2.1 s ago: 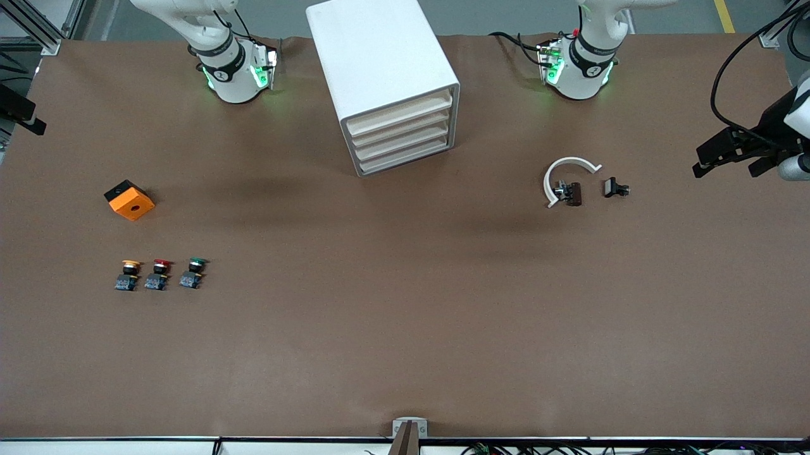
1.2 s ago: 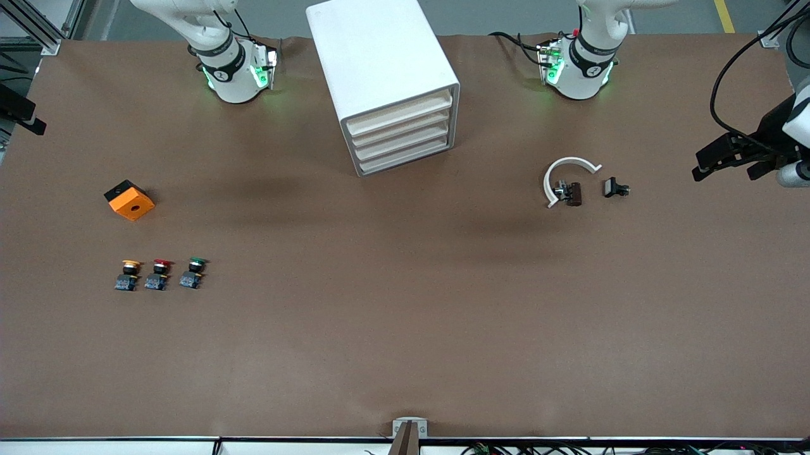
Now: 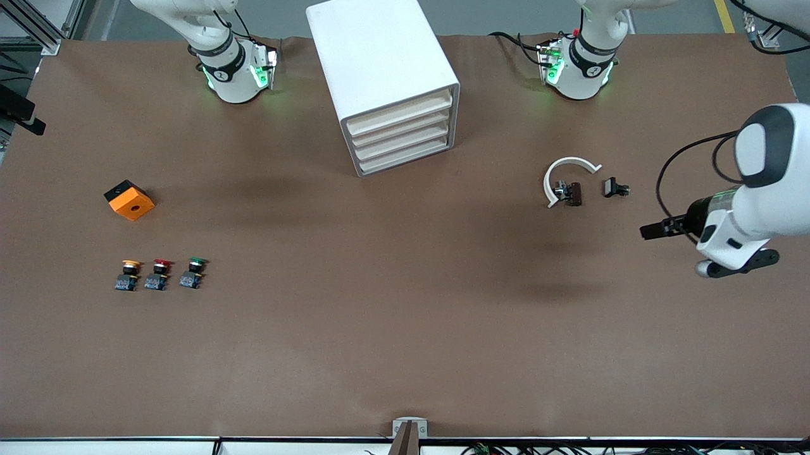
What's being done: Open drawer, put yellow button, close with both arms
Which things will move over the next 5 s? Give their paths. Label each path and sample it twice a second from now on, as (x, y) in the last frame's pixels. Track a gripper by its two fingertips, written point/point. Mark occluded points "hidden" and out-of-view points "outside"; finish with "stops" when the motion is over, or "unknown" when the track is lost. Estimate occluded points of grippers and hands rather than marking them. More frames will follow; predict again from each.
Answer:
robot's left gripper: (644, 232)/(683, 223) (597, 247)/(629, 224) (566, 239)/(583, 202) (533, 237)/(542, 199) (508, 215)/(513, 182) (488, 183)/(493, 155) (469, 158)/(473, 135) (455, 136)/(457, 121) (438, 123)/(440, 108) (437, 127)/(438, 113) (426, 120)/(427, 105)
robot's right gripper: outside/(41, 129) outside/(49, 142) (25, 186)/(71, 190) (5, 218)/(50, 225) (29, 259)/(68, 264) (65, 272)/(100, 277) (92, 279)/(124, 284) (100, 278)/(131, 283) (105, 276)/(135, 281) (109, 276)/(136, 281) (118, 279)/(131, 281)

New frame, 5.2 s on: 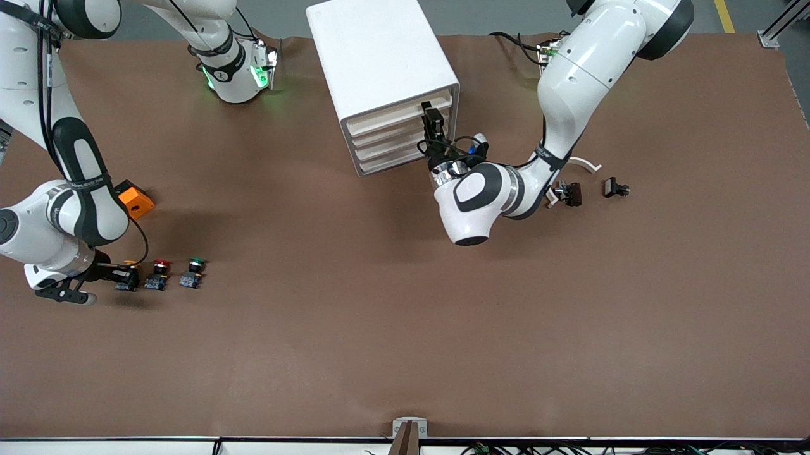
yellow button: (128, 276) (125, 272) (137, 265) (185, 250) (257, 223) (341, 182) (401, 155) (430, 148) (439, 152) stops
white drawer: (390, 83) (390, 83) (395, 95) (406, 121) (414, 138) stops
robot's left gripper: (424, 112)/(424, 101) (423, 105)/(423, 102) (428, 113)/(428, 110) (442, 137)/(442, 135) (456, 162)/(457, 160) (460, 175)/(461, 164) (464, 190)/(470, 163) (480, 194)/(496, 163) (490, 220)/(512, 191) (486, 245)/(510, 217) (483, 251)/(511, 228)
robot's right gripper: (118, 279)/(131, 281) (114, 280)/(127, 282) (126, 266)/(139, 271) (167, 253)/(179, 261) (251, 226)/(264, 236) (333, 187)/(346, 197) (389, 153)/(403, 161) (415, 159)/(427, 168) (422, 159)/(436, 169) (395, 158)/(426, 182) (261, 202)/(303, 219)

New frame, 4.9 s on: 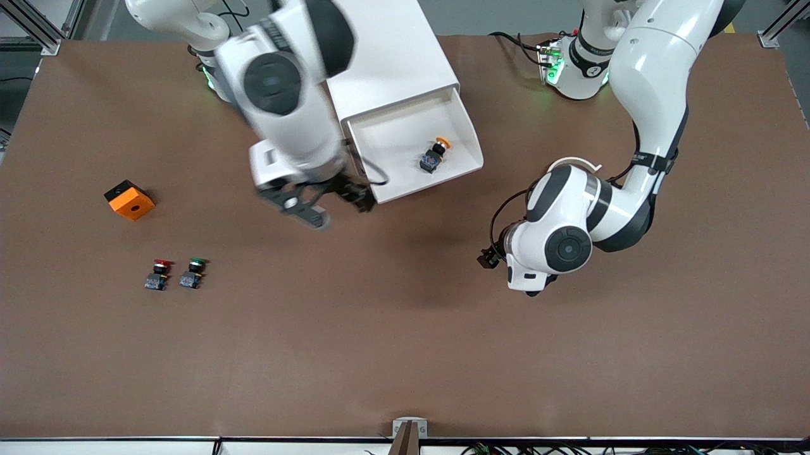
white drawer: (415, 143) (415, 143) (415, 143) (412, 135) (404, 118) (397, 99) (390, 83) stops
robot's left gripper: (485, 252)/(512, 227) (468, 250)/(500, 228) (428, 222)/(463, 206) (408, 195)/(442, 181) (396, 171)/(430, 157) (386, 150)/(418, 134) (378, 138)/(409, 120) (377, 138)/(408, 120) (396, 182)/(426, 159) (455, 217)/(483, 188) (518, 198)/(554, 174)
robot's right gripper: (315, 190)/(354, 210) (140, 206)/(185, 213) (7, 178)/(55, 180) outside/(37, 173) outside/(56, 158) (2, 136)/(56, 143) outside/(46, 134) (1, 118)/(54, 124) (10, 120)/(64, 125) stops

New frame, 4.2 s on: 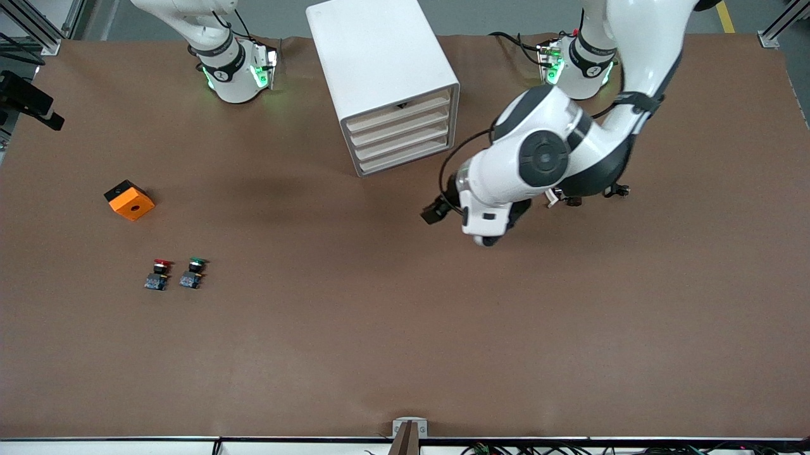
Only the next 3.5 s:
robot's left gripper: (426, 210)/(454, 183) (480, 213)/(510, 184) (550, 180)/(592, 161) (627, 130)/(675, 120) (669, 113)/(715, 111) (681, 145)/(728, 142) (692, 154)/(742, 152) (697, 149)/(748, 147)
robot's right gripper: (6, 119)/(59, 125) (6, 117)/(60, 122) outside/(43, 121) outside/(39, 120) outside/(44, 117) outside/(42, 114) stops

